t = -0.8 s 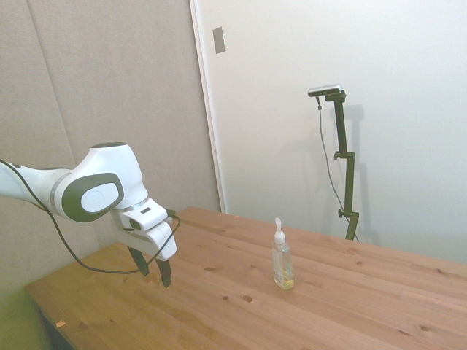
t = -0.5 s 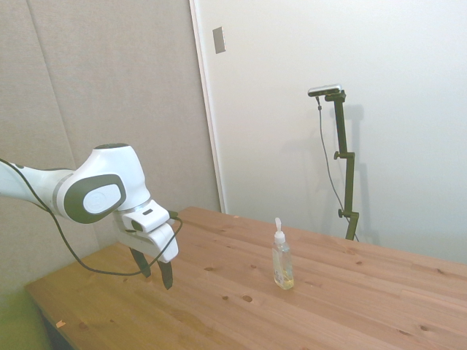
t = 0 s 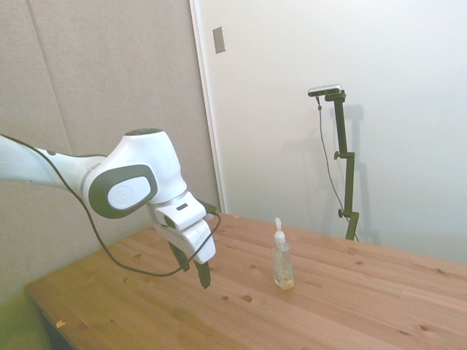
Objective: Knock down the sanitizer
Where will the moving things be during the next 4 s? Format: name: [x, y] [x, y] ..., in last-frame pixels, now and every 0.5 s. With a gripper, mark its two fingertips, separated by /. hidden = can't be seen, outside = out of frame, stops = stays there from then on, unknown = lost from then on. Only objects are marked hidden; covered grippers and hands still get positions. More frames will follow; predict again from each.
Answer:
clear sanitizer pump bottle: [282, 261] [282, 261] [282, 261] [282, 261] [293, 262] [305, 263] stops
gripper: [206, 282]/[188, 267] [241, 271]/[224, 258] [255, 265]/[245, 258] [265, 260]/[263, 259] [284, 249]/[284, 249] [283, 241]/[283, 241] [273, 243]/[270, 242] [251, 251]/[243, 245] [232, 264]/[214, 251]

